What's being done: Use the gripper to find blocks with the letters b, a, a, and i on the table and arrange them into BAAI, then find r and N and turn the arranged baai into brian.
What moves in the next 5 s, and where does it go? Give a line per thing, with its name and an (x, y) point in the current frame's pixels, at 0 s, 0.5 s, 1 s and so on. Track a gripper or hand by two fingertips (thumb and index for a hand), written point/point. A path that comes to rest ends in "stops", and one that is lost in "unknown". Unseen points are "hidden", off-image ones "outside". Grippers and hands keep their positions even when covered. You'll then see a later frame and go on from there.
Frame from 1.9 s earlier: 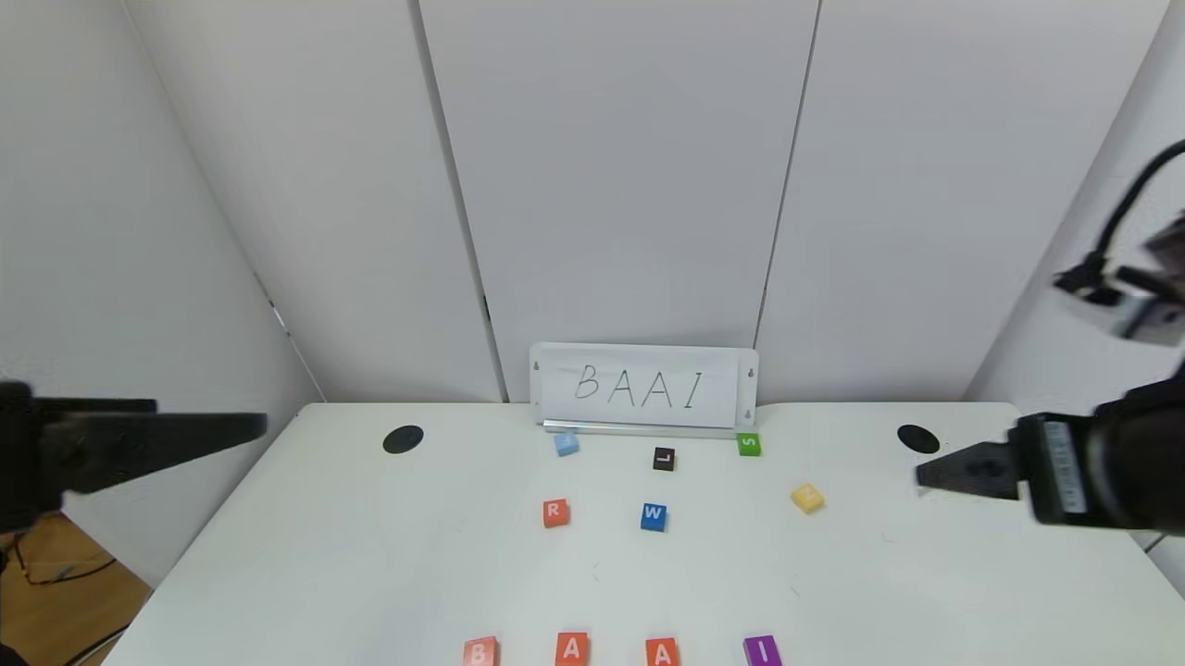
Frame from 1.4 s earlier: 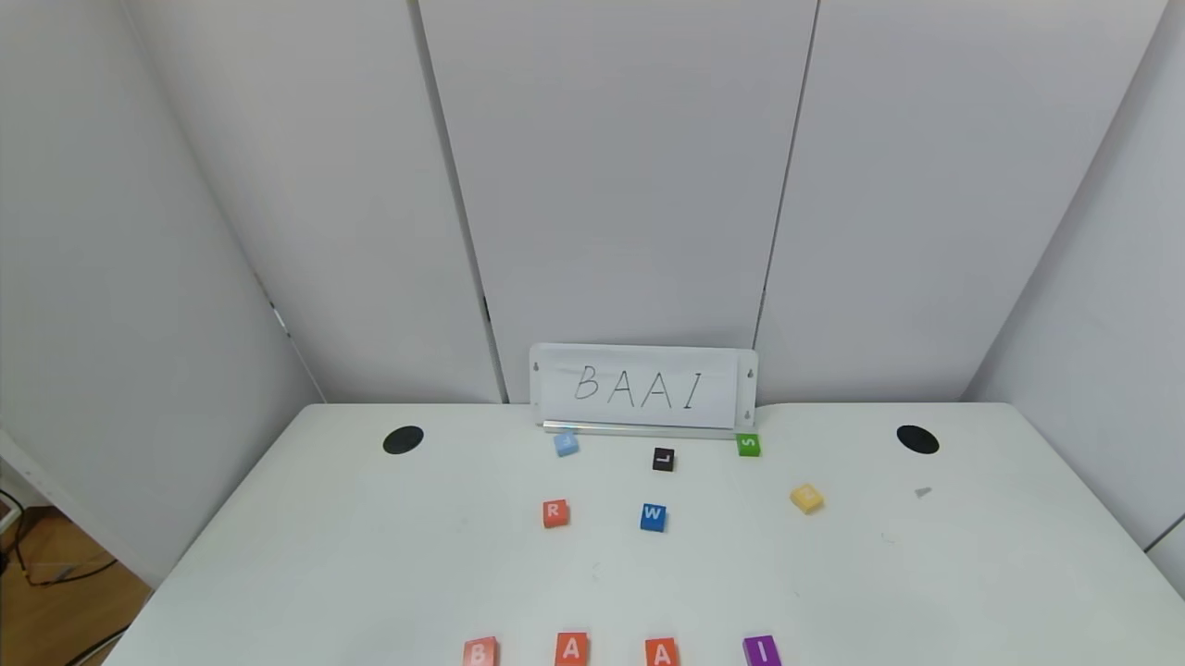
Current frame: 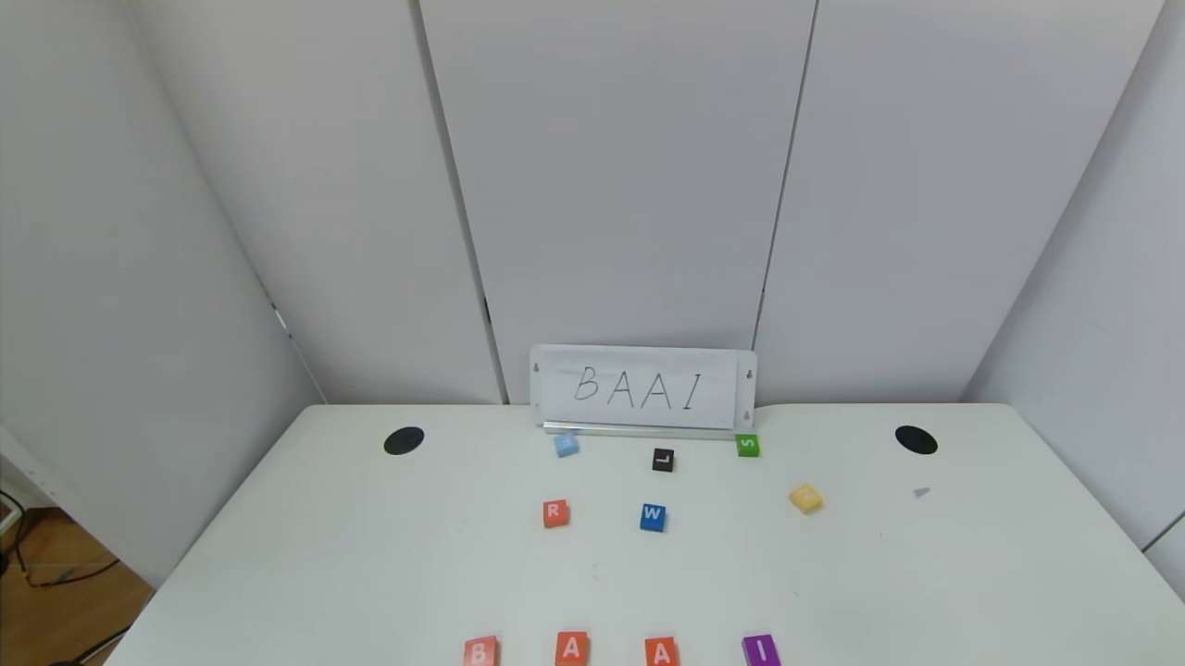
human hand: outside outside outside outside (144, 579)/(170, 561) (406, 461)/(415, 438) (531, 373)/(524, 354) (537, 346)/(522, 331) outside outside outside

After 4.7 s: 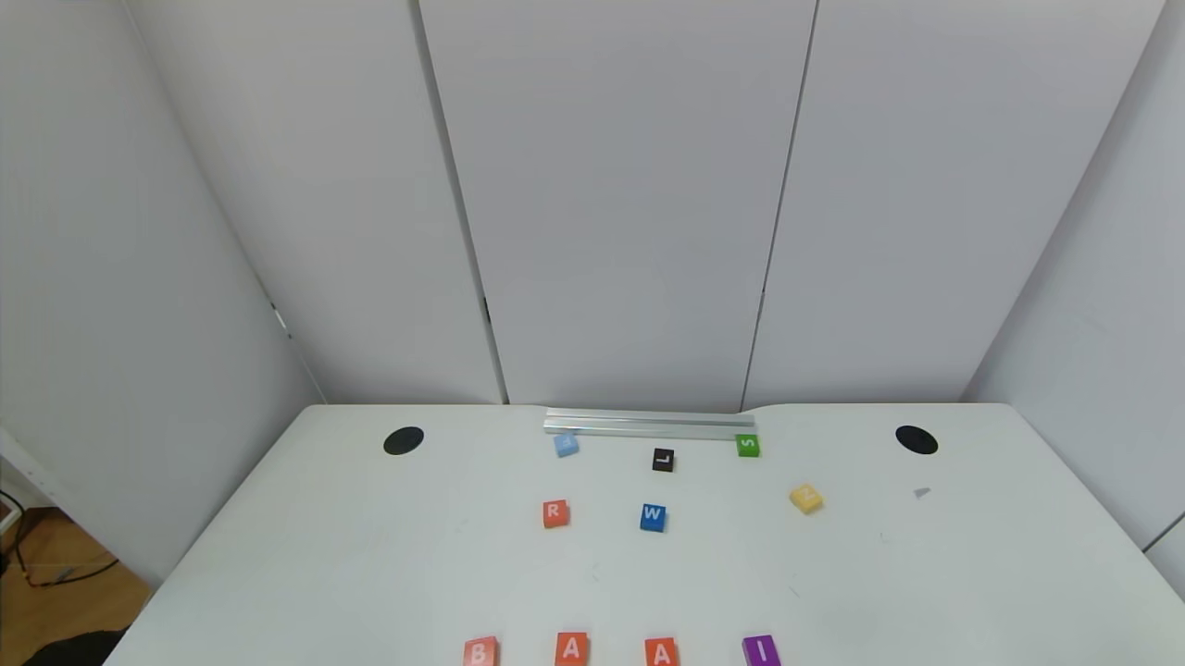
white sign reading BRAIN: hidden hidden hidden hidden hidden hidden hidden hidden (182, 555) (522, 420) (644, 385)

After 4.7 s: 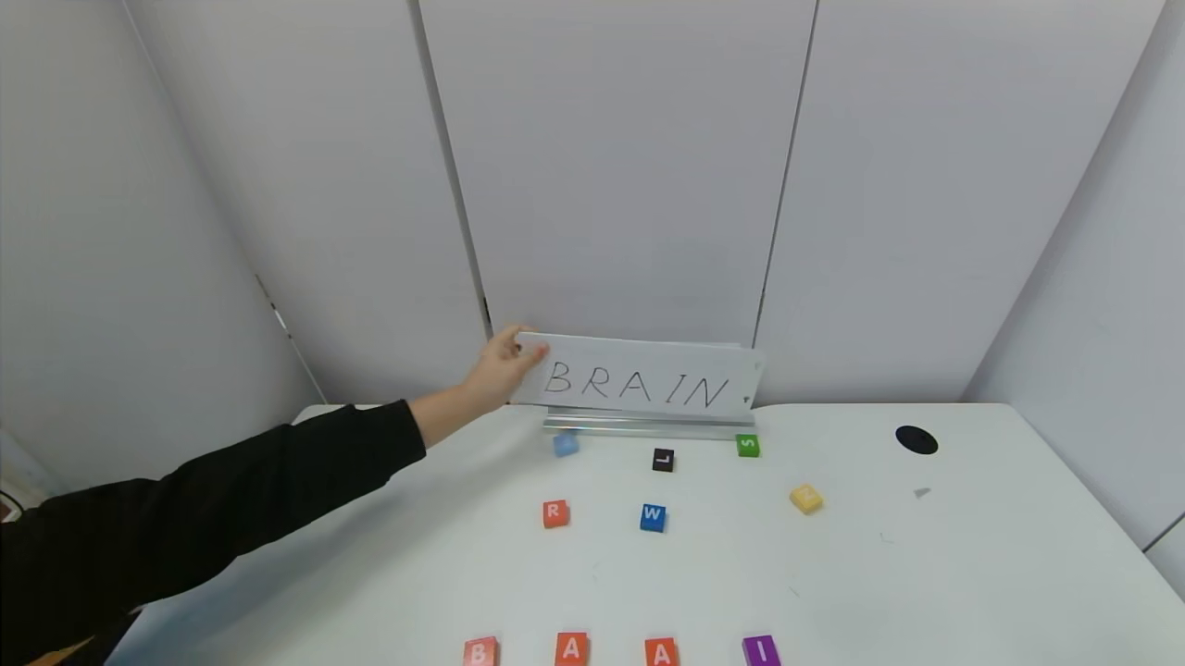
human hand: (548, 348)/(535, 329) (562, 369)/(558, 345) outside outside outside outside outside outside outside outside outside
robot's left gripper: outside outside outside outside outside outside outside outside outside outside (80, 354)/(222, 358)
robot's right gripper: outside outside outside outside outside outside outside outside outside outside (1126, 375)/outside

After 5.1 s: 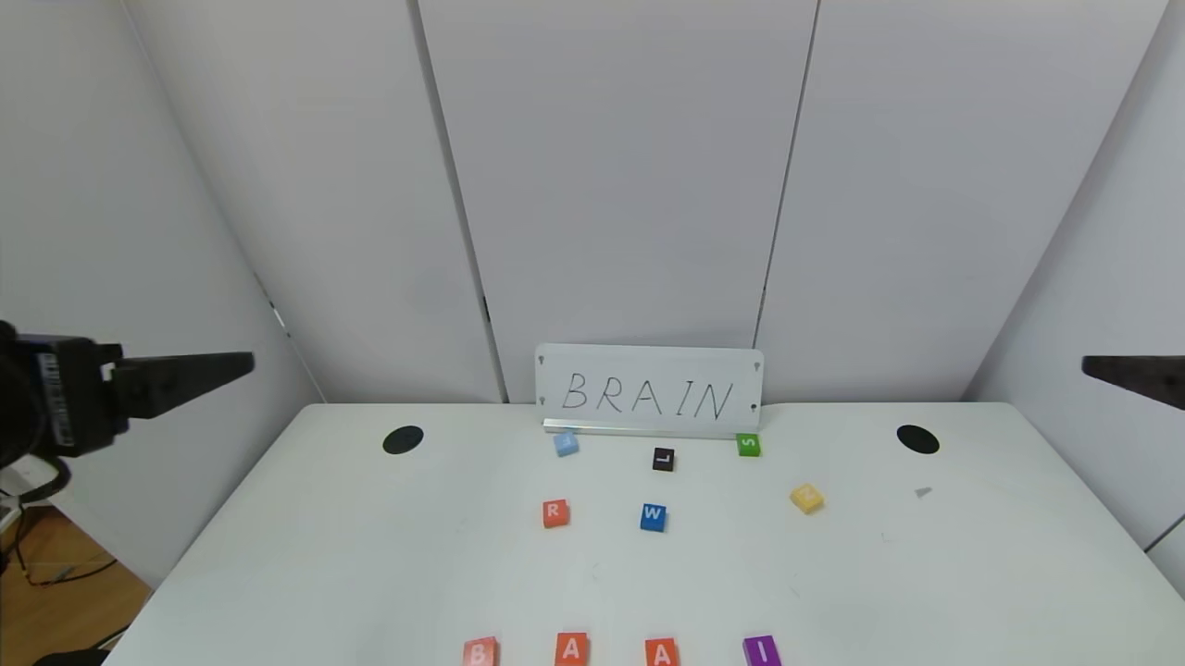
robot's left gripper: (113, 355)/(248, 359) (210, 362)/(323, 365) (276, 399)/(377, 407) (383, 496)/(486, 515) (472, 565)/(578, 570) (522, 604)/(623, 613) (526, 626)/(624, 632) (529, 627)/(622, 631) (525, 628)/(616, 631) (545, 640)/(590, 642) (556, 639)/(580, 640)
robot's right gripper: (1094, 369)/outside (977, 362)/(1084, 359) (967, 368)/(1071, 366) stops

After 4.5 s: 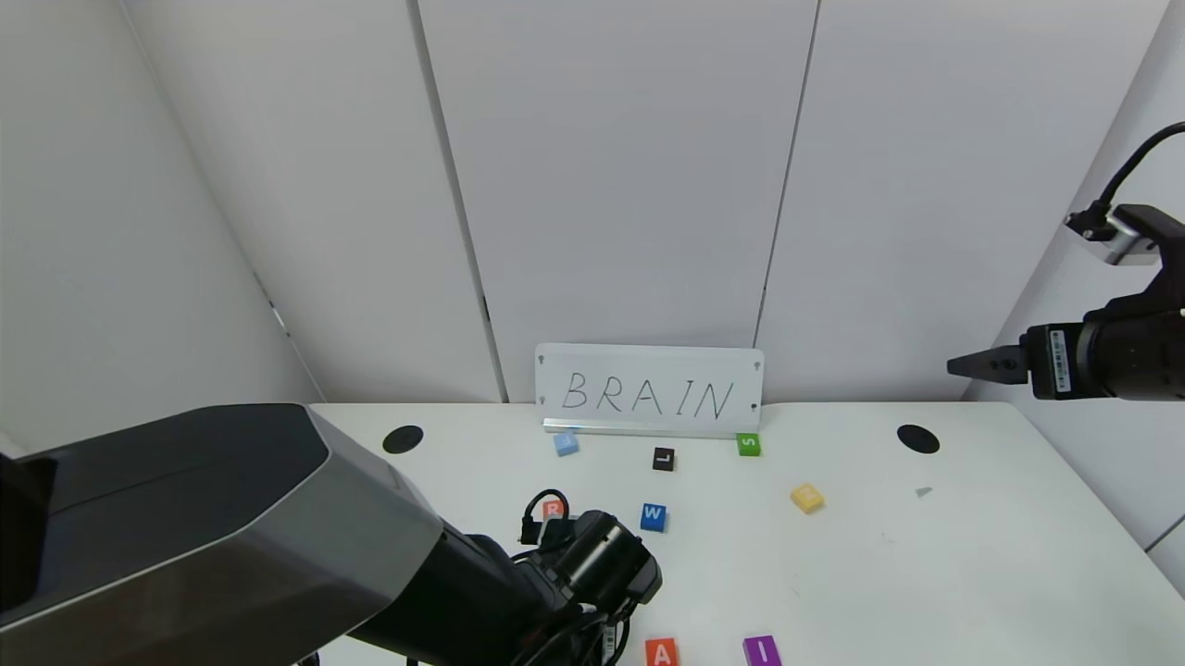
robot's left gripper: (546, 641)/(588, 643) (556, 638)/(581, 639) (551, 599)/(575, 599) (510, 510)/(532, 509) (493, 488)/(513, 486) (492, 493)/(512, 491) (489, 504)/(512, 502) (473, 503)/(527, 497) (469, 491)/(538, 485) (504, 481)/(579, 477) (522, 494)/(596, 493)

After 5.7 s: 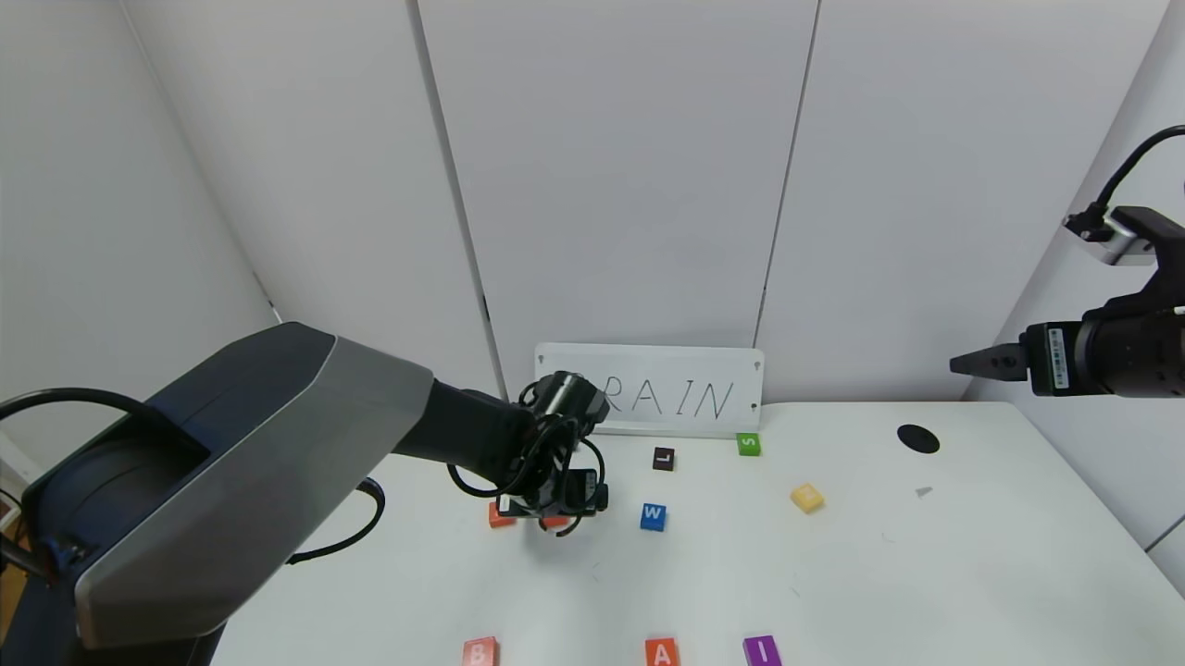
red letter R block: (556, 512) (556, 512) (558, 512) (558, 509) (541, 532) hidden hidden hidden hidden hidden hidden
robot's left gripper: (526, 506)/(598, 504) (536, 511)/(588, 510) (552, 513)/(571, 512) (550, 509)/(570, 508) (530, 524)/(552, 523) (527, 592)/(553, 589) (542, 633)/(568, 631) (544, 655)/(570, 654) (555, 653)/(581, 653) (556, 659)/(581, 659) (542, 661)/(596, 661)

